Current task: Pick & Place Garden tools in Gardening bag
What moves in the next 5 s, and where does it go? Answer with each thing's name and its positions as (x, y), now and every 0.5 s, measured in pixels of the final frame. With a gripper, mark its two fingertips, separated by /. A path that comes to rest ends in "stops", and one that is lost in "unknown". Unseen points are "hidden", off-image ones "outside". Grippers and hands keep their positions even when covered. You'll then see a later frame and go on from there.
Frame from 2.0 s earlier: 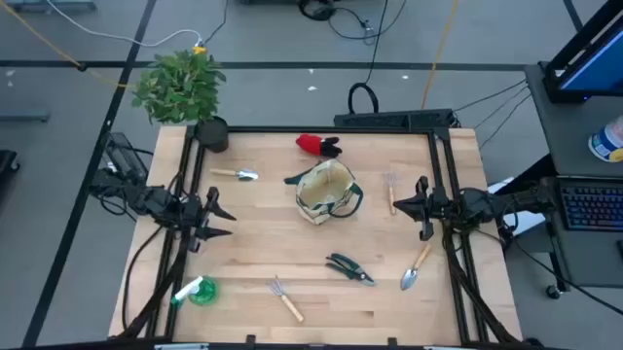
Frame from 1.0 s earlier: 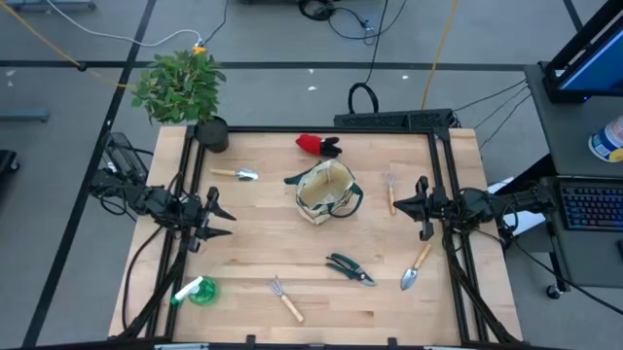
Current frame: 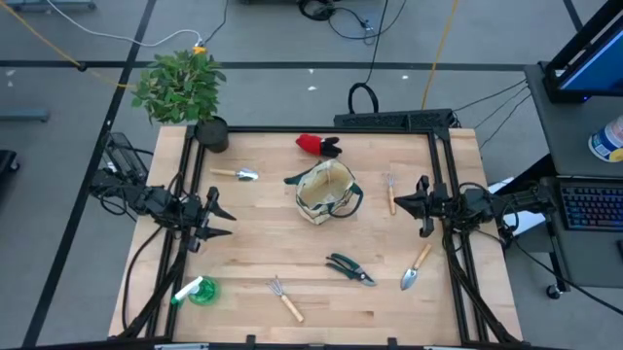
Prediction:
robot's left gripper: (236, 220)/(231, 233) (235, 220)/(231, 233) (233, 199)/(231, 211) (236, 199)/(236, 211) stops
robot's right gripper: (394, 200)/(394, 200) (395, 200)/(395, 200) (404, 187)/(404, 187) (401, 169)/(402, 167) (378, 141)/(383, 134) (348, 123)/(354, 113) (334, 126)/(338, 116) (325, 133)/(328, 123) (321, 146)/(323, 137) (322, 156)/(324, 146) (323, 146)/(323, 144)

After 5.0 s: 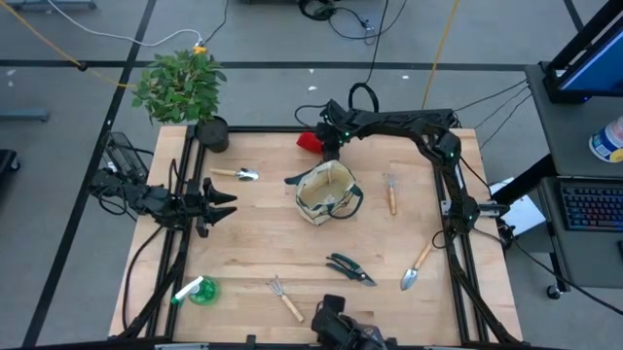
red and black glove: (317, 144) (314, 118) (315, 129) (318, 167) (320, 187) (321, 189) (322, 187) (323, 186) stops
robot's left gripper: (237, 199)/(236, 209) (236, 198)/(235, 208) (235, 196)/(233, 205) (232, 192)/(230, 202) (231, 191)/(228, 200) stops
robot's right gripper: (323, 146)/(323, 144) (318, 116)/(318, 114) (318, 141)/(318, 139) (327, 174)/(326, 172) (325, 185)/(325, 183) (329, 185)/(327, 182) (330, 180)/(329, 178) (332, 182)/(328, 174) (334, 180)/(329, 172) (336, 174)/(330, 167) (334, 167)/(328, 160)

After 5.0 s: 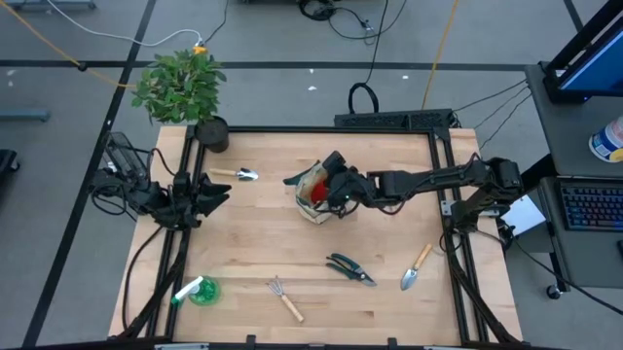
robot's left gripper: (231, 187)/(229, 196) (231, 187)/(229, 196) (231, 186)/(229, 195) (230, 184)/(229, 193) (230, 184)/(229, 193) (230, 184)/(229, 193) (230, 184)/(229, 193) (230, 184)/(229, 193) (230, 184)/(229, 193) (226, 178)/(224, 186) (220, 171)/(218, 180)
robot's right gripper: (334, 167)/(328, 160) (347, 148)/(346, 138) (380, 140)/(384, 130) (393, 167)/(399, 157) (399, 182)/(407, 175) (398, 192)/(406, 187) (394, 195)/(400, 185) (397, 196)/(394, 184) (397, 195)/(391, 184) (395, 200)/(390, 189) (397, 204)/(392, 192)

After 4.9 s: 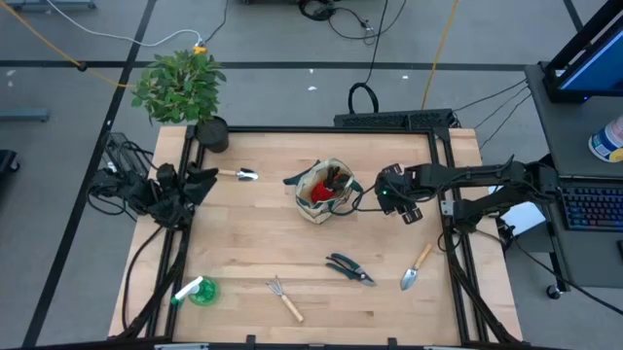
robot's left gripper: (219, 170)/(216, 179) (232, 177)/(232, 188) (239, 204)/(239, 217) (216, 245)/(217, 254) (191, 272)/(196, 279) (191, 269)/(198, 275) (191, 267)/(199, 274) (184, 272)/(197, 281) (178, 284)/(192, 297) (171, 284)/(190, 301) (174, 278)/(191, 299)
robot's right gripper: (396, 203)/(391, 191) (400, 204)/(395, 192) (397, 204)/(394, 192) (397, 204)/(394, 192) (397, 204)/(394, 192) (397, 204)/(395, 192) (399, 202)/(400, 189) (406, 198)/(408, 191) stops

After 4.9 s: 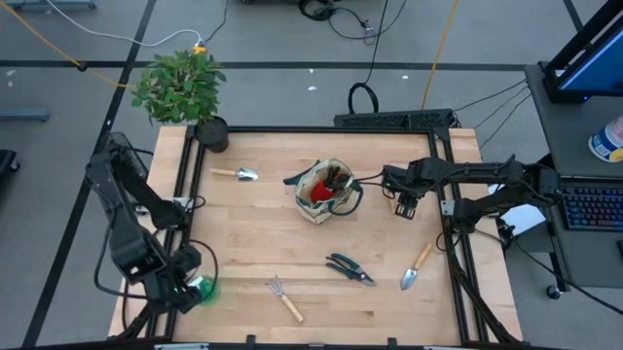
green spray bottle: (198, 291) (198, 291) (198, 291) (199, 291) (222, 290) (266, 260) (315, 210) (322, 179) (317, 177) (315, 187) (313, 189)
robot's left gripper: (174, 279)/(192, 300) (180, 277)/(196, 299) (177, 281)/(192, 305) (184, 286)/(191, 296) (199, 289)/(200, 292) (254, 263)/(256, 266) (292, 210)/(293, 213) (298, 181)/(300, 184) (297, 176)/(299, 179) (297, 185)/(299, 188) (293, 185)/(295, 188)

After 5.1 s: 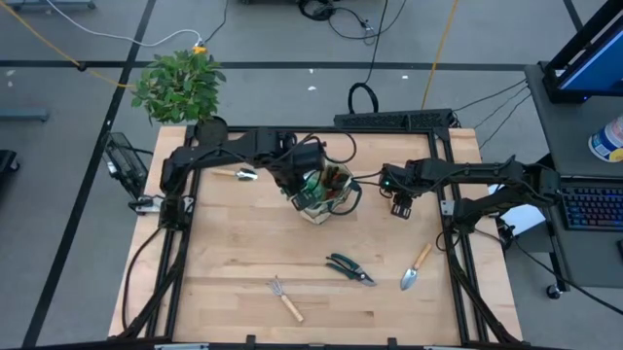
robot's left gripper: (295, 185)/(297, 188) (301, 188)/(302, 191) (304, 187)/(307, 193) (300, 186)/(306, 196) (284, 166)/(292, 177) (279, 171)/(290, 181) (247, 188)/(259, 191) (221, 197)/(231, 196) (220, 194)/(229, 193) (230, 180)/(238, 180) (224, 170)/(237, 176)

